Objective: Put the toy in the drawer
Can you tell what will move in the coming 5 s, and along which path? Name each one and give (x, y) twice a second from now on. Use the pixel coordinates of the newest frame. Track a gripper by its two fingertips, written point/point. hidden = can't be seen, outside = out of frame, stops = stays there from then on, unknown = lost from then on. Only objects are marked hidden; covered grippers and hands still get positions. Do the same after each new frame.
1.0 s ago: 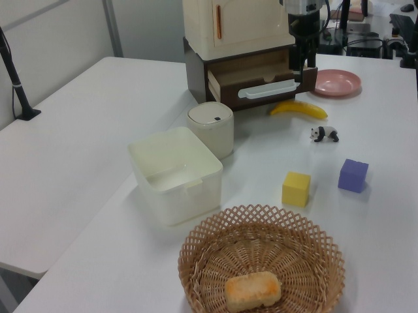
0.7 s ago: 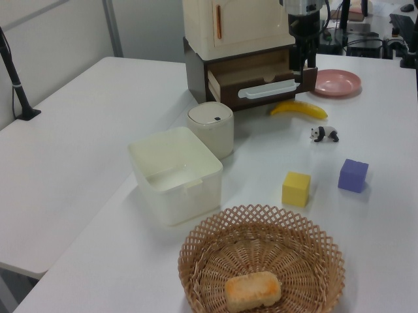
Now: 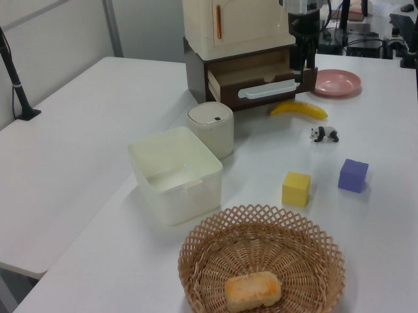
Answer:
panda toy: (325, 134) (325, 134) (325, 134) (325, 134) (325, 134) (325, 134) (325, 134) (325, 134) (325, 133) (321, 106) (299, 58)
gripper: (310, 69)/(300, 81) (315, 65)/(309, 77) (314, 66)/(308, 78) (307, 73)/(301, 85) (310, 74)/(305, 86) (318, 86)/(318, 98) (322, 104)/(323, 119) (331, 115)/(334, 129) (330, 127)/(332, 133) (325, 100)/(327, 105) (309, 54)/(311, 58)

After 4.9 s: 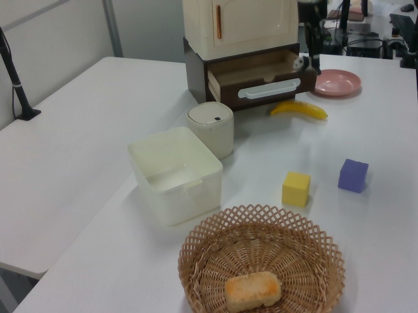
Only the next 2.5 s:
panda toy: (307, 65) (281, 46) (268, 60) (264, 77) stops
gripper: (313, 62)/(316, 66) (286, 39)/(286, 45) (275, 59)/(275, 65) (271, 72)/(270, 78) (271, 58)/(267, 70) (284, 39)/(274, 52)

